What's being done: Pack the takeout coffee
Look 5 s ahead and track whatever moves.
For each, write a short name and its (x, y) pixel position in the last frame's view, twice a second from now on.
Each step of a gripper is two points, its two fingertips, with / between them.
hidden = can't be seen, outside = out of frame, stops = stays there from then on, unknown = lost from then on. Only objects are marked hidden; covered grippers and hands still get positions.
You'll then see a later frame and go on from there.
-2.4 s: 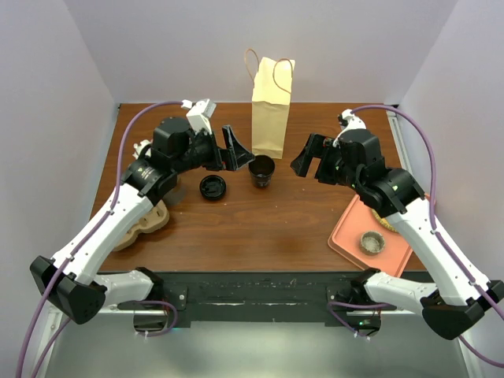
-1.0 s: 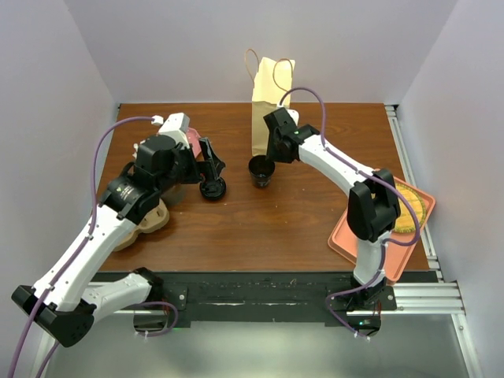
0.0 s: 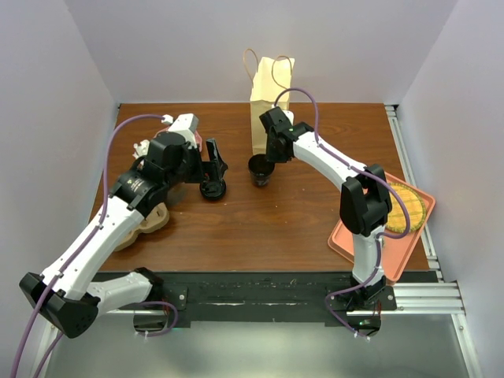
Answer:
dark translucent cup: (261, 169) (264, 172) (272, 193) (276, 202) (276, 202) (276, 202) (276, 202) (276, 203) (275, 205) stops
dark translucent cup: (261, 171) (264, 174) (272, 196) (276, 205) (276, 205) (276, 205) (276, 205) (276, 205) (273, 208) (270, 208) (269, 207)
robot's left gripper: (198, 166)/(225, 166) (200, 169)/(227, 169) (227, 185)/(245, 186) (232, 191)/(249, 192) (227, 199)/(243, 199) (225, 201)/(242, 200) (225, 200)/(242, 200) (225, 200)/(242, 200) (236, 202)/(249, 202) (246, 208)/(255, 207) (248, 208)/(258, 207)
robot's right gripper: (273, 160)/(275, 160) (278, 166)/(278, 166) (288, 189)/(288, 189) (290, 193)/(295, 193) (275, 192)/(281, 192) (261, 201)/(266, 200) (261, 203)/(265, 202) (264, 203)/(264, 203) (266, 201)/(266, 201) stops

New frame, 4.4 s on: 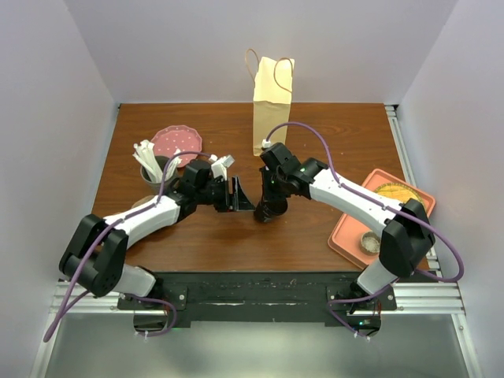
dark translucent cup: (272, 206) (272, 205) (275, 205) (277, 201) (279, 195) (281, 192) (274, 217) (268, 242) (273, 245) (279, 245) (281, 250)
dark translucent cup: (270, 209) (269, 207) (271, 207) (268, 204) (263, 200) (260, 198) stops
robot's right gripper: (264, 199)/(264, 199) (264, 199)/(264, 199) (268, 196)/(268, 196) (275, 189)/(275, 189) (274, 182)/(274, 182) (280, 177)/(280, 177) (295, 192)/(295, 192) (274, 230)/(274, 230) (276, 225)/(276, 225) (284, 211)/(305, 207) (279, 243)/(296, 240)

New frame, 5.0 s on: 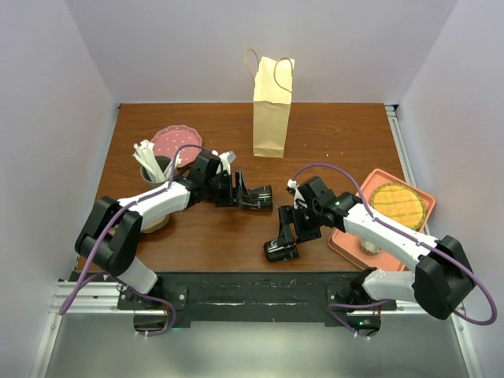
dark translucent cup: (281, 250) (285, 236) (288, 225) (288, 231) stops
dark translucent cup: (257, 198) (257, 199) (257, 199) (257, 199) (257, 199) (258, 197) (271, 175) (289, 166) (297, 175) (300, 175) (298, 168)
robot's left gripper: (237, 204)/(251, 202) (233, 200)/(248, 198) (207, 181)/(224, 177) (203, 180)/(220, 176) (201, 177)/(218, 173) (203, 180)/(220, 177) stops
robot's right gripper: (278, 244)/(296, 241) (284, 229)/(285, 229) (275, 234)/(276, 233) (270, 233)/(275, 231) (267, 194)/(283, 191) (259, 200)/(273, 197) (269, 185)/(269, 185) (287, 179)/(288, 178) (288, 178)/(293, 175) (288, 173)/(294, 169) (288, 170)/(295, 166)

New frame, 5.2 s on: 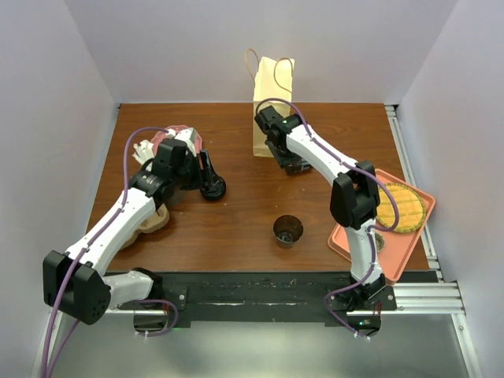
dark translucent cup: (297, 164) (293, 160) (284, 159) stops
robot's left gripper: (200, 180)/(217, 178) (201, 182)/(218, 180) (202, 187)/(219, 185) (202, 185)/(218, 184) (201, 184)/(218, 183) (200, 183)/(217, 181) (199, 182)/(216, 181) (209, 178)/(225, 180) (215, 186)/(227, 190) (218, 189)/(227, 192) (222, 192)/(225, 193)
robot's right gripper: (290, 165)/(296, 161) (291, 159)/(307, 154) (298, 162)/(301, 161) (295, 163)/(295, 163) (292, 169)/(293, 169) (292, 170)/(293, 171) (287, 165)/(293, 168) (287, 150)/(299, 156) (295, 162)/(315, 164) (297, 169)/(316, 171) (296, 170)/(315, 170)

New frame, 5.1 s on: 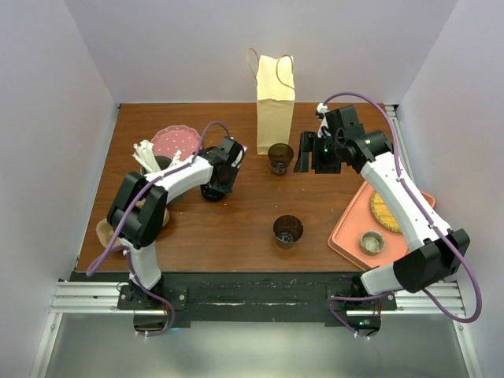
black cup lid: (213, 187) (220, 177) (255, 189) (265, 208) (265, 215) (262, 217) (260, 218) (267, 220) (275, 222) (282, 224) (285, 225)
robot's left gripper: (224, 191)/(225, 191) (229, 179)/(230, 179) (266, 183)/(266, 183) (267, 209)/(267, 209) (265, 213)/(265, 213) (268, 211)/(268, 211) (263, 169)/(265, 168) (233, 165)/(249, 164) (256, 191)/(270, 197) (265, 204)/(275, 210) (267, 213)/(276, 219)
robot's right gripper: (296, 170)/(315, 171) (292, 169)/(311, 170) (286, 180)/(298, 166) (276, 208)/(278, 183) (273, 217)/(272, 194) (268, 218)/(267, 211) (265, 218)/(266, 213) (278, 204)/(281, 202) (282, 222)/(285, 223) (286, 222)/(288, 223) (288, 222)/(290, 223)

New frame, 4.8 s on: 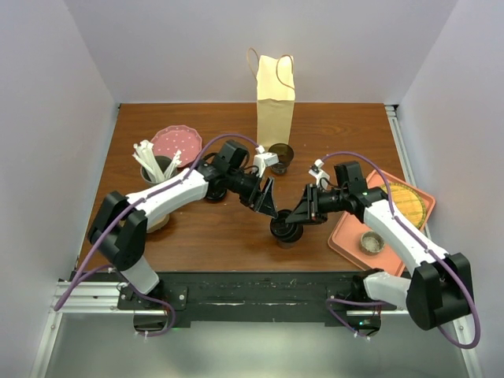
dark translucent cup: (288, 231) (288, 231) (289, 232) (289, 232) (289, 232) (289, 232) (287, 231) (285, 230) (283, 228) (276, 220) (269, 211)
black cup lid: (284, 224) (286, 226) (287, 227) (289, 228) (289, 228) (289, 228) (287, 227) (285, 225) (283, 224) (276, 215) (269, 206)
robot's left gripper: (268, 210)/(277, 216) (267, 216)/(276, 221) (267, 218)/(276, 223) (268, 219)/(277, 224) (268, 219)/(276, 224) (269, 218)/(277, 223) (269, 217)/(277, 222) (266, 220)/(274, 224) (242, 198)/(253, 200) (244, 196)/(256, 198) (245, 199)/(257, 201)
robot's right gripper: (287, 222)/(290, 223) (288, 223)/(291, 224) (290, 223)/(293, 225) (293, 227)/(299, 230) (302, 226)/(310, 230) (300, 221)/(311, 225) (289, 226)/(302, 230) (288, 228)/(300, 231) (285, 222)/(296, 225) (267, 201)/(278, 204) (264, 198)/(274, 201)

